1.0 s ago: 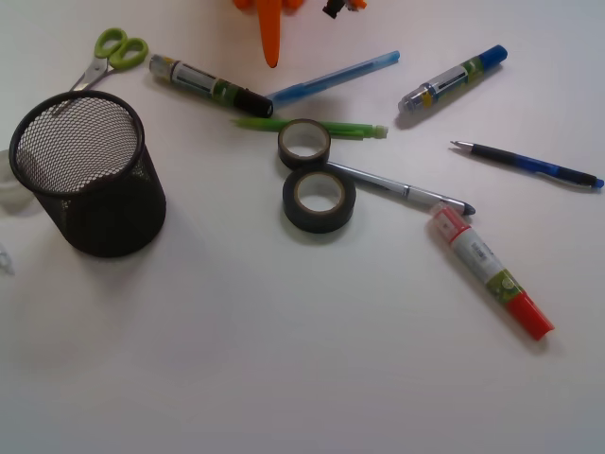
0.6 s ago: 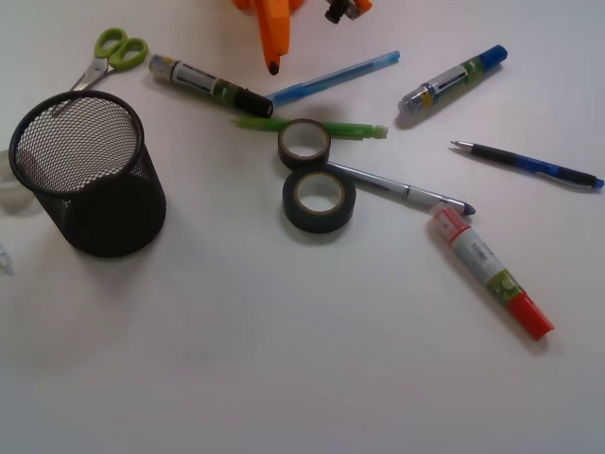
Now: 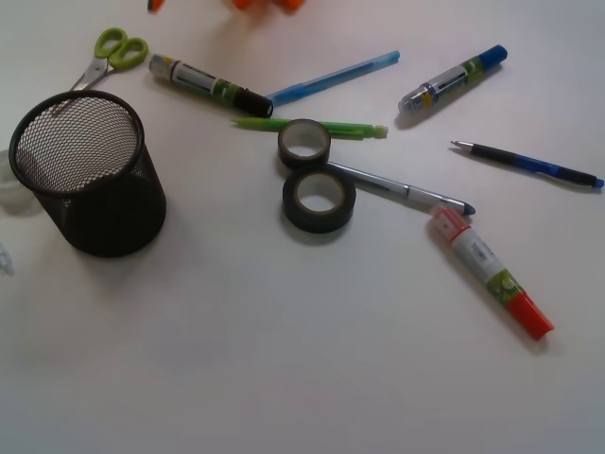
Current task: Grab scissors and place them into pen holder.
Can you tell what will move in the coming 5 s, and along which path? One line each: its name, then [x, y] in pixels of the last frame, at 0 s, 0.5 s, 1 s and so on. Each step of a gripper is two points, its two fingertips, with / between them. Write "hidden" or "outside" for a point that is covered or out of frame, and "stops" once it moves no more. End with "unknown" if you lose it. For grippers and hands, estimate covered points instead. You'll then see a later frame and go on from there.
green-handled scissors: [107, 64] [107, 64] [107, 64] [107, 64] [107, 65] [109, 67] [107, 71] [4, 17] [73, 3] [49, 85] [53, 114]
orange gripper: [157, 7]/[151, 10] [158, 24]/[112, 13] [131, 38]/[90, 26] [136, 47]/[96, 32] [137, 51]/[100, 37] [133, 59]/[98, 45] [130, 61]/[96, 49] [22, 7]/[0, 2] outside [67, 110]/[16, 94] [81, 118]/[31, 103]

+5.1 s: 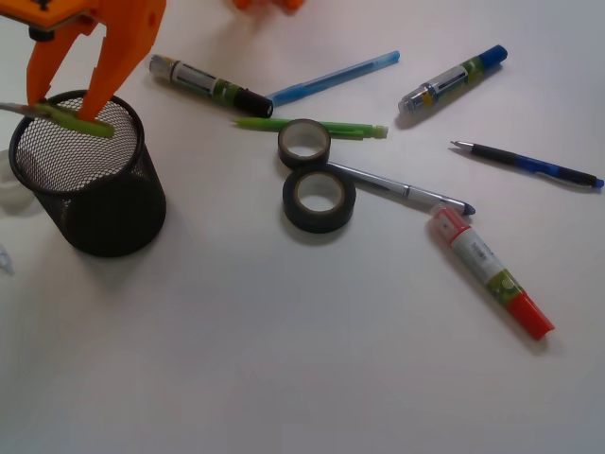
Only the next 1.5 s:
green-handled scissors: [56, 116] [98, 193] stops
orange gripper: [84, 120]/[35, 105] [97, 129]/[15, 95] [181, 78]/[139, 64] [265, 28]/[263, 33]

